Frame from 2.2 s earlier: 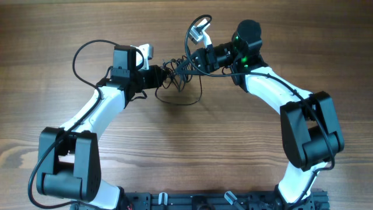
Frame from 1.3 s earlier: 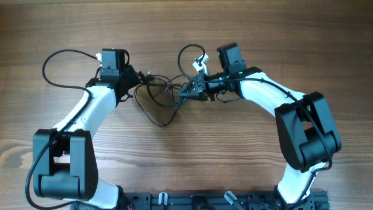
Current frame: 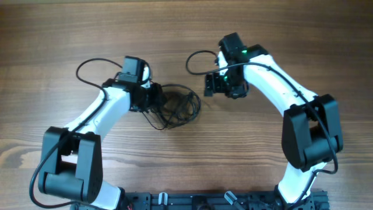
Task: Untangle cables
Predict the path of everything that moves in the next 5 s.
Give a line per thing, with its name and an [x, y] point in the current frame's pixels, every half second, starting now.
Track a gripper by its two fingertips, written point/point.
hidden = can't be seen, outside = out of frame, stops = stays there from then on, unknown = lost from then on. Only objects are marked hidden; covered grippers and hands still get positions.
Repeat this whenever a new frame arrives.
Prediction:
thin black cable: [169, 107] [169, 107] [164, 104] [165, 105] [165, 106] [164, 106] [164, 106] [164, 104] [163, 103] [164, 96] [166, 83]
black USB cable: [174, 105] [174, 105] [167, 101] [167, 103] [166, 103] [165, 103] [164, 103] [164, 102] [164, 100] [164, 96] [164, 88]
thin black cable: [174, 107] [174, 106] [168, 103] [167, 104] [167, 105] [167, 105] [166, 105] [166, 104] [165, 102] [165, 97] [165, 88]
robot's left gripper: [155, 103]/[166, 99] [155, 101]/[161, 99] [137, 73]/[138, 73] [141, 90]/[159, 83] [171, 94]/[178, 91] [173, 96]/[176, 95] [166, 80]/[173, 76] [175, 103]/[179, 101] [172, 100]/[173, 100] [153, 82]/[154, 82] [144, 83]/[153, 76]
robot's right gripper: [207, 94]/[229, 95] [215, 85]/[238, 86] [211, 84]/[233, 87] [212, 80]/[236, 81] [229, 87]/[232, 87] [229, 86]/[231, 86] [228, 85]/[231, 85] [222, 82]/[228, 83] [213, 90]/[217, 90] [188, 91]/[196, 92] [173, 87]/[173, 87]

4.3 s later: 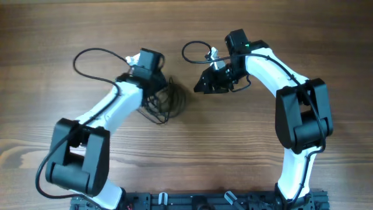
thin black cable: [163, 101] [165, 88] [167, 75] [170, 70] [175, 70] [169, 57] [157, 39] [223, 45] [245, 40] [252, 32] [304, 57]
black USB cable: [164, 99] [164, 91] [165, 83] [166, 81] [169, 83] [159, 78] [144, 68] [147, 79] [150, 81] stops
thin black cable: [164, 101] [165, 91] [165, 82] [167, 80] [171, 82] [161, 77] [145, 66] [154, 66] [158, 66] stops
robot's left gripper: [156, 83]/[157, 82] [156, 83]/[162, 79] [135, 84]/[147, 74] [131, 85]/[147, 70] [167, 79]/[179, 82] [154, 79]/[160, 77] [142, 79]/[148, 76] [122, 85]/[130, 79] [131, 84]/[142, 77] [131, 83]/[148, 74] [130, 83]/[148, 73]
robot's right gripper: [196, 90]/[204, 92] [172, 83]/[178, 84] [174, 64]/[174, 64] [174, 56]/[174, 56] [179, 50]/[179, 50] [172, 33]/[172, 33] [183, 5]/[184, 4] outside [250, 14]/[251, 14] outside [331, 38]/[331, 38]

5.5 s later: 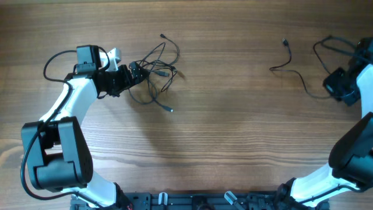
thin black cable: [312, 73] [317, 83] [323, 86] [327, 88] [332, 87] [339, 86] stops
robot's left gripper: [130, 84]/[148, 74] [130, 84]/[148, 74] [130, 84]/[148, 74] [130, 84]/[148, 74] [130, 84]/[148, 74] [127, 84]/[146, 74] [128, 80]/[135, 76] [134, 82]/[134, 82] [130, 66]/[141, 60] [132, 70]/[143, 61] [125, 66]/[144, 59]
robot's right gripper: [333, 96]/[334, 97] [335, 124]/[344, 138] [302, 76]/[313, 83] [264, 78]/[264, 78] [305, 84]/[306, 84] [313, 81]/[313, 81] [281, 65]/[284, 67] [230, 73]/[234, 74] [201, 81]/[206, 82] [198, 81]/[204, 82] [197, 81]/[204, 82]

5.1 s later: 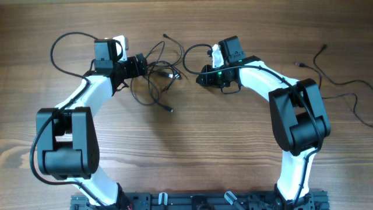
black USB cable: [153, 80] [153, 80] [152, 80] [150, 79] [140, 89] [143, 95] [147, 101] [148, 104] [137, 70] [136, 73] [134, 91]
thin black cable: [163, 64] [163, 64] [161, 64] [158, 65] [142, 83] [144, 90] [145, 96] [146, 99] [143, 73] [144, 84] [144, 104]
robot's left gripper: [125, 65]/[147, 62] [128, 68]/[143, 70] [139, 67]/[139, 67] [134, 57]/[134, 57] [118, 50]/[118, 50] [136, 78]/[140, 76] [124, 77]/[147, 66] [139, 73]/[152, 68] [144, 54]/[144, 54] [130, 46]/[130, 46] [136, 41]/[136, 41]
robot's right gripper: [197, 81]/[204, 82] [197, 81]/[204, 82] [195, 81]/[204, 83] [183, 85]/[192, 85] [172, 65]/[175, 66] [178, 78]/[187, 83] [183, 84]/[194, 89] [174, 91]/[186, 93] [174, 89]/[186, 90] [185, 76]/[190, 78] [162, 95]/[167, 96]

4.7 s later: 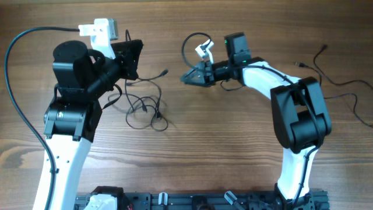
black USB cable: [139, 92] [131, 90] [128, 102] [130, 105] [132, 104] [131, 104] [130, 104] [130, 104] [132, 103] [140, 101] [139, 93]
thin black cable: [147, 107] [142, 102] [149, 105] [152, 104] [154, 103] [154, 103] [154, 103] [155, 103] [156, 103] [158, 103] [159, 101]
robot's left gripper: [140, 42]/[140, 42] [128, 48]/[128, 48] [119, 77]/[119, 77] [109, 97]/[120, 91] [104, 96]/[126, 85] [105, 92]/[128, 80] [105, 92]/[128, 80] [105, 92]/[128, 80] [123, 86]/[131, 82] [168, 69]/[182, 66] [124, 64]/[153, 58]
robot's right gripper: [181, 80]/[184, 82] [154, 96]/[162, 95] [154, 90]/[164, 87] [162, 91]/[174, 88] [174, 84]/[189, 80] [150, 91]/[162, 84] [137, 101]/[146, 89] [140, 100]/[145, 95] [152, 91]/[158, 87] [194, 79]/[196, 79] [178, 78]/[180, 78]

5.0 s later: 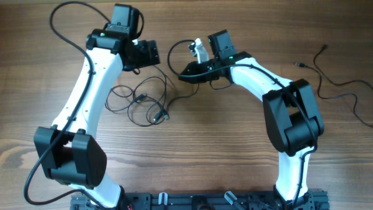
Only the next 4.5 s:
black USB cable: [139, 93] [136, 89] [134, 87] [134, 85] [127, 84] [137, 63] [162, 52] [211, 37] [252, 33] [268, 56]
robot's left gripper: [124, 64]/[153, 58] [61, 88]/[84, 68] [57, 93]/[78, 71] stops
robot's right gripper: [178, 78]/[180, 78] [137, 106]/[140, 102] [115, 98]/[123, 85] [124, 97]/[124, 96] [112, 71]/[112, 71] [141, 36]/[141, 36] [165, 29]/[165, 29] outside [280, 13]/[280, 13] [285, 63]/[285, 63]

